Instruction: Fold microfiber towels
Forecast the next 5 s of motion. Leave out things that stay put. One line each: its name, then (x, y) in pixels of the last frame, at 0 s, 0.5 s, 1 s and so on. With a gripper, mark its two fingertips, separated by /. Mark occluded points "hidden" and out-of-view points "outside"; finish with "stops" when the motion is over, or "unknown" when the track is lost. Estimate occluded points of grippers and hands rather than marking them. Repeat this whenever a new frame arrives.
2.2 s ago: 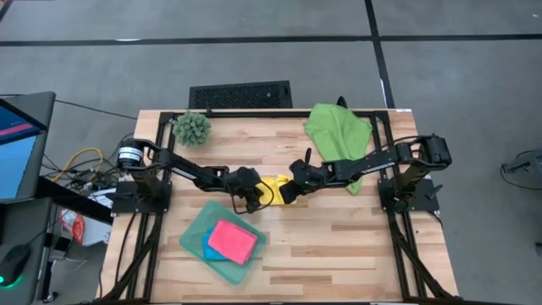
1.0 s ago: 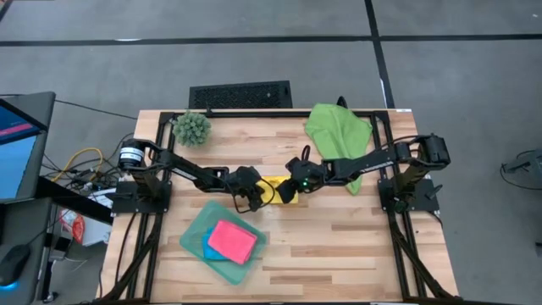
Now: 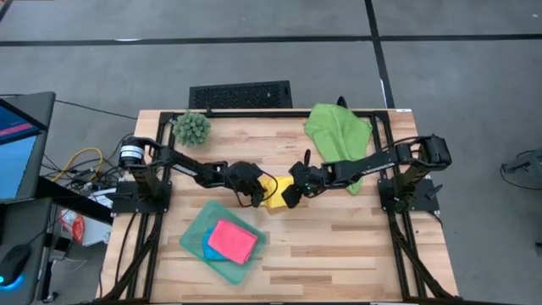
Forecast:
robot's left gripper: (269, 193)/(269, 193) (273, 190)/(273, 190) (268, 186)/(268, 186) (257, 179)/(257, 179) (275, 187)/(275, 187) (278, 199)/(278, 199) (275, 197)/(275, 197) (274, 194)/(274, 194) (268, 185)/(268, 185) (254, 181)/(255, 181) (242, 178)/(251, 182)
robot's right gripper: (283, 194)/(290, 188) (283, 193)/(290, 187) (281, 190)/(288, 183) (282, 190)/(288, 183) (291, 192)/(297, 184) (300, 194)/(307, 186) (288, 195)/(293, 187) (284, 198)/(289, 189) (285, 183)/(290, 175) (293, 177)/(300, 170) (302, 180)/(311, 175)

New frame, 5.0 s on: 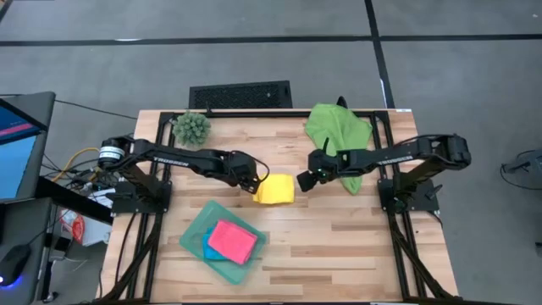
yellow towel: (274, 189) (271, 190) (268, 191) (266, 191) (267, 193) (271, 188) (275, 182) (279, 175) (273, 184) (264, 197) (252, 229)
teal plastic tray: (223, 242) (223, 242) (223, 242) (223, 242) (223, 242) (232, 247) (244, 254) (257, 260) (260, 259) stops
pink towel: (232, 241) (232, 241) (232, 241) (232, 241) (232, 241) (241, 247) (252, 253) (263, 260) (265, 260) stops
blue towel: (219, 243) (219, 243) (219, 243) (219, 243) (219, 243) (228, 248) (238, 253) (249, 258) (252, 257) (254, 256) hidden
robot's left gripper: (242, 178)/(251, 182) (248, 190)/(256, 192) (245, 190)/(253, 192) (247, 192)/(254, 194) (203, 184)/(207, 185) (183, 199)/(183, 199) (197, 215)/(197, 215) (238, 228)/(238, 228) (252, 209)/(252, 209) (224, 193)/(224, 193) (211, 186)/(211, 186)
robot's right gripper: (302, 180)/(311, 175) (293, 188)/(303, 185) (279, 192)/(287, 190) (280, 193)/(280, 192) (282, 193)/(282, 193) (284, 187)/(285, 187) (284, 177)/(285, 177) (289, 175)/(290, 175) (288, 178)/(288, 178) (276, 201)/(276, 201) (247, 233)/(247, 232)

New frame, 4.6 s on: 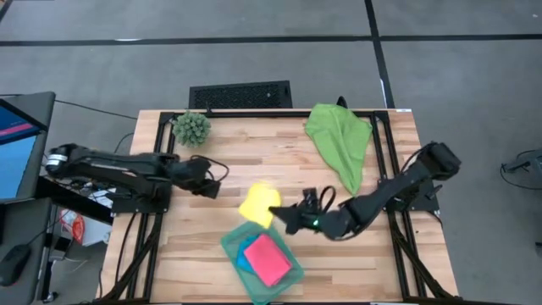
yellow towel: (260, 204) (250, 236) (246, 253) (251, 258) (259, 261) (266, 263) (270, 264) (270, 264) (270, 264) (270, 264) (253, 252)
teal plastic tray: (263, 258) (263, 258) (263, 258) (263, 258) (263, 258) (263, 258) (263, 258) (263, 258) (263, 258) (263, 258) (246, 244)
pink towel: (268, 260) (268, 260) (268, 260) (268, 260) (268, 260) (268, 260) (268, 260) (268, 260) (268, 260) (268, 260) (251, 246)
blue towel: (254, 256) hidden hidden hidden hidden (254, 256) (254, 256) (254, 256) (254, 256) (254, 256) (240, 242)
robot's left gripper: (219, 192)/(219, 192) (210, 184)/(210, 184) (212, 191)/(212, 191) (212, 191)/(212, 191) (212, 190)/(212, 190) (212, 187)/(213, 187) (212, 187)/(214, 188) (217, 192)/(219, 194) (233, 225)/(233, 225) (239, 234)/(239, 234) (221, 220)/(221, 220)
robot's right gripper: (271, 207)/(271, 207) (247, 238)/(248, 237) (256, 264)/(256, 264) (259, 263)/(259, 262) (272, 266)/(273, 266) (285, 272)/(287, 271) (284, 267)/(291, 263) (294, 262)/(303, 255) (307, 263)/(316, 256) (308, 263)/(317, 255) (318, 251)/(325, 245)

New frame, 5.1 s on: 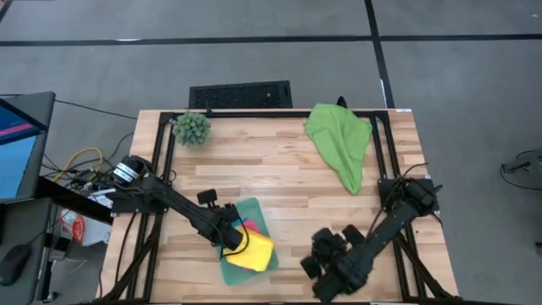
yellow towel: (249, 249) (230, 233) (223, 227) stops
green towel: (340, 142) (340, 142) (340, 142) (340, 142) (339, 142) (339, 142) (336, 161) (332, 180) (331, 187) stops
teal plastic tray: (243, 241) (224, 227) (216, 221) stops
pink towel: (248, 243) (229, 229) (222, 224) stops
blue towel: (237, 239) (219, 226) (212, 221) stops
robot's left gripper: (216, 214)/(216, 214) (184, 201)/(184, 201) (192, 185)/(194, 188) (232, 166)/(236, 172) (247, 158)/(251, 162) (248, 156)/(252, 161) (270, 163)/(274, 168) (297, 178)/(300, 183) (302, 178)/(306, 184) (302, 172)/(306, 179) (302, 182)/(304, 185)
robot's right gripper: (318, 244)/(326, 238) (309, 210)/(317, 204) (326, 179)/(336, 171) (351, 182)/(360, 175) (350, 187)/(359, 179) (333, 190)/(334, 190) (319, 215)/(321, 214) (330, 237)/(333, 234) (331, 244)/(339, 237) stops

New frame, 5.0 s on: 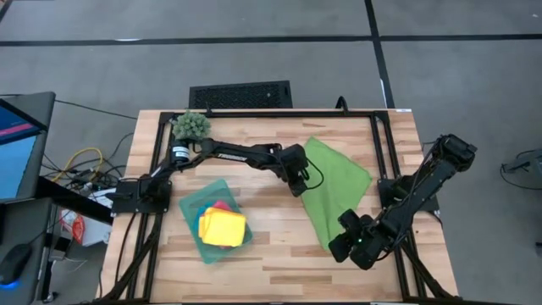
green towel: (332, 189) (332, 190) (332, 190) (332, 190) (332, 192) (328, 196) (319, 202) stops
robot's left gripper: (302, 182)/(304, 185) (292, 193)/(292, 193) (300, 178)/(302, 184) (302, 177)/(304, 185) (301, 187)/(302, 190) (290, 200)/(290, 200) (268, 215)/(268, 215) (265, 212)/(265, 212) (266, 211)/(266, 211) stops
robot's right gripper: (332, 243)/(340, 237) (330, 236)/(338, 230) (329, 233)/(337, 227) (330, 234)/(337, 228) (329, 234)/(336, 228) (330, 222)/(338, 217) (324, 192)/(331, 188) (322, 197)/(327, 191) (320, 258)/(322, 249) (317, 268)/(322, 254) (324, 258)/(325, 256)

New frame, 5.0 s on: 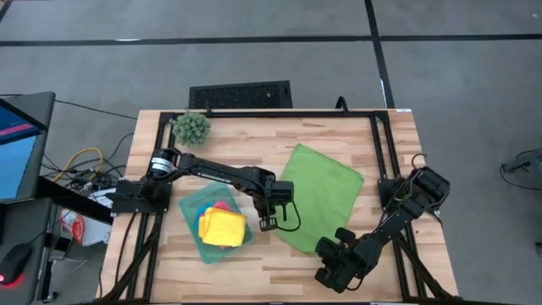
green towel: (318, 202) (318, 197) (318, 191) (319, 187) (318, 184) (316, 182) stops
robot's left gripper: (269, 214)/(269, 214) (264, 216)/(264, 216) (284, 196)/(284, 196) (290, 171)/(290, 171) (293, 159)/(293, 159) (292, 157)/(292, 157) (289, 152)/(295, 158) (287, 181)/(287, 182) (282, 177)/(282, 177) stops
robot's right gripper: (324, 258)/(325, 256) (335, 245)/(335, 245) (353, 213)/(353, 213) (359, 198)/(359, 198) (358, 189)/(359, 189) (354, 184)/(357, 182) (351, 181)/(360, 177) (325, 188)/(333, 181) (304, 178)/(304, 177) (308, 167)/(309, 166) (306, 153)/(306, 153)

